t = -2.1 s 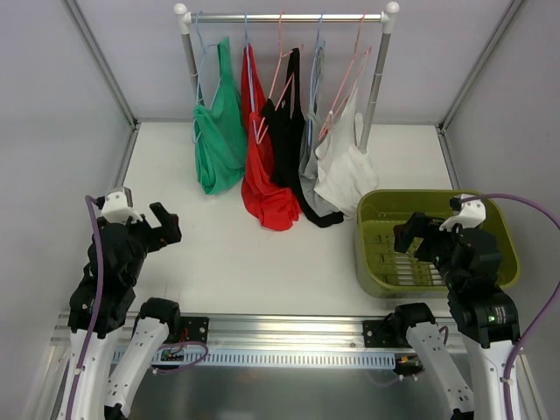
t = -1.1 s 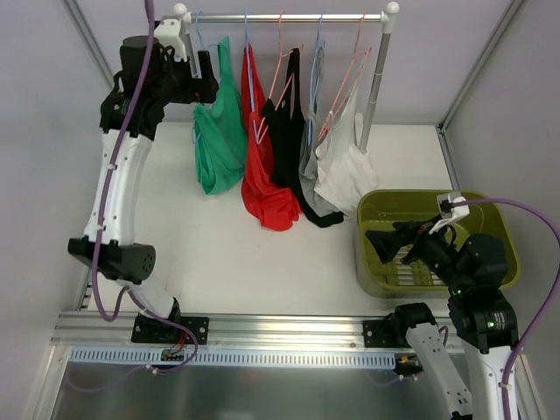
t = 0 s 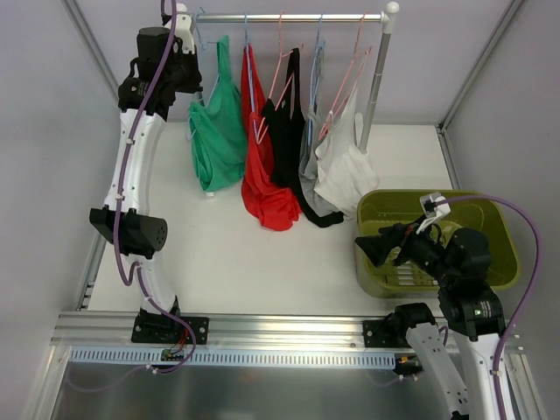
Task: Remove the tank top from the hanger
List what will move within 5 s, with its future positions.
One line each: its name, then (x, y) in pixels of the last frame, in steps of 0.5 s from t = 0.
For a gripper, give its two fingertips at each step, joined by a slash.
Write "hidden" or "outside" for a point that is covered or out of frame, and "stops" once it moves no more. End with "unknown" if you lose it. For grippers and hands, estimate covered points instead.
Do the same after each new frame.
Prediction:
green tank top: (218, 129) (210, 128) (206, 167) (213, 231) (219, 242) (221, 238) (230, 236) (265, 232) (293, 243) (293, 251) (293, 251)
light blue wire hanger: (203, 74) (187, 88) (171, 147) (176, 215) (186, 218) (191, 203) (203, 155) (186, 68) (170, 69) (167, 119) (192, 129)
robot's left gripper: (201, 76)/(202, 76) (177, 69)/(178, 69) (169, 148)/(169, 148) (170, 216)/(171, 216) (190, 218)/(190, 218) (192, 216)/(192, 216) (194, 182)/(195, 183) (192, 62)/(192, 63) (168, 56)/(169, 56) (167, 128)/(168, 128) (197, 147)/(197, 147)
robot's right gripper: (357, 238)/(380, 229) (357, 234)/(380, 226) (345, 225)/(359, 211) (281, 206)/(291, 182) (254, 181)/(257, 178) (284, 160)/(284, 160) (303, 172)/(303, 172) (358, 213)/(358, 213) (348, 219)/(348, 219) (282, 255)/(296, 247) (300, 239)/(323, 224)

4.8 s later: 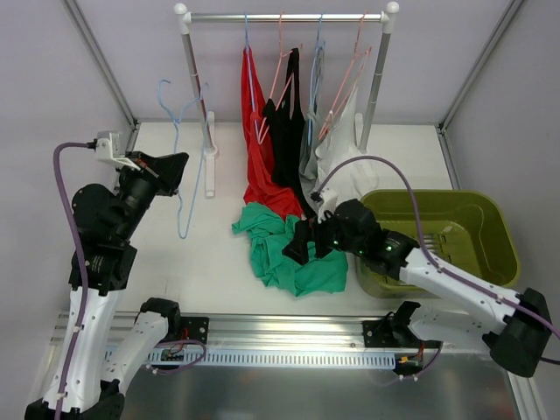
green tank top: (293, 251) (293, 251) (293, 251) (293, 251) (291, 252) (288, 253) (290, 234) (360, 172) (411, 197) (456, 199) (495, 214)
light blue wire hanger: (185, 150) (199, 104) (208, 60) (209, 71) (212, 76) (217, 77) stops
robot's left gripper: (185, 151)/(186, 151) (205, 110)/(205, 110) (213, 53)/(214, 53) (220, 77)/(220, 77) (171, 103)/(203, 93) (130, 183)/(163, 177) (152, 217)/(185, 214) (147, 218)/(180, 214) stops
robot's right gripper: (283, 251)/(304, 238) (311, 237)/(335, 221) (313, 241)/(338, 225) (311, 244)/(335, 228) (277, 248)/(302, 234) (285, 263)/(286, 263) (289, 226)/(289, 226) (374, 120)/(374, 119) (470, 158)/(470, 158) (525, 155)/(526, 155) (544, 147)/(545, 147)

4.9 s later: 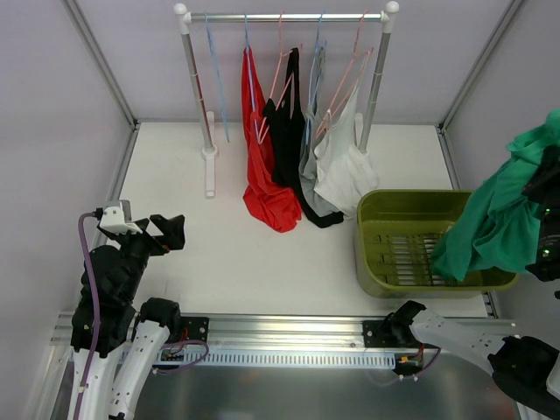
green tank top: (506, 210) (421, 243) (414, 249) stops
red tank top: (266, 157) (266, 157) (266, 157) (266, 157) (266, 157) (266, 156) (264, 153) (258, 154) (242, 176) (219, 210) (225, 226)
light blue wire hanger: (251, 79) (251, 79) (251, 79) (251, 79) (251, 79) (248, 77) (242, 72) (233, 81) (195, 127) (164, 184) (192, 212)
robot's left gripper: (148, 218)/(181, 215) (148, 218)/(181, 215) (147, 206)/(181, 203) (171, 139)/(202, 140) (218, 71)/(249, 70) (244, 81)/(254, 81) (247, 77)/(248, 77) (233, 72)/(233, 71) (211, 134)/(211, 134) (154, 193)/(154, 194) (198, 231)/(198, 232)
robot's right gripper: (557, 146)/(557, 146) (440, 189)/(440, 189) (396, 213)/(429, 223) (381, 200)/(413, 203) (362, 221)/(389, 217) (359, 229)/(383, 222) (357, 232)/(380, 225) (355, 233)/(379, 226) (348, 232)/(368, 222) (325, 221)/(338, 204) (265, 204)/(280, 187)

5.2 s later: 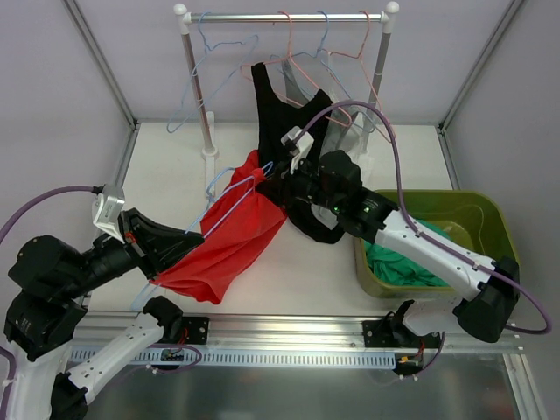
red tank top: (229, 233) (235, 229) (245, 224) (264, 215) (272, 239) (266, 241) stops
light blue wire hanger: (207, 224) (213, 224) (220, 174) (221, 63) (231, 61) (225, 102) (229, 89) (232, 66) (236, 74) stops
robot's left gripper: (204, 236)/(204, 236) (209, 230)/(209, 230) (210, 200)/(210, 201) (233, 78)/(234, 78) (233, 61)/(233, 62) (236, 112)/(237, 112) (235, 90)/(235, 90) (237, 68)/(238, 68) (228, 88)/(252, 80) (180, 115)/(210, 112) (157, 198)/(189, 200)
robot's right gripper: (256, 186)/(259, 183) (285, 164)/(285, 164) (296, 184)/(296, 184) (352, 227)/(352, 227) (331, 236)/(331, 236) (279, 237)/(300, 226) (288, 235)/(308, 222) (289, 238)/(309, 224) (279, 244)/(301, 232) (262, 243)/(286, 230) (266, 241)/(268, 240)

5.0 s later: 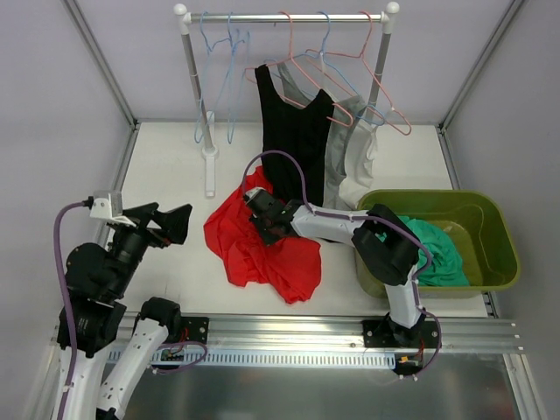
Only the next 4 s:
red tank top: (263, 239) (256, 237) (289, 203) (399, 161) (409, 209) (411, 245) stops
robot's left gripper: (157, 202)/(189, 204) (133, 228)/(166, 223) (122, 232)/(156, 222) (121, 232)/(154, 222) (121, 232)/(154, 222) (121, 232)/(154, 222) (124, 231)/(158, 221) (151, 215)/(184, 208) (131, 219)/(168, 213)
robot's right gripper: (267, 241)/(267, 240) (248, 227)/(248, 227) (271, 164)/(271, 164) (420, 139)/(420, 139) (438, 185)/(438, 185) (415, 235)/(415, 235) (405, 221)/(424, 238) (409, 193)/(446, 202) (433, 244)/(477, 244)

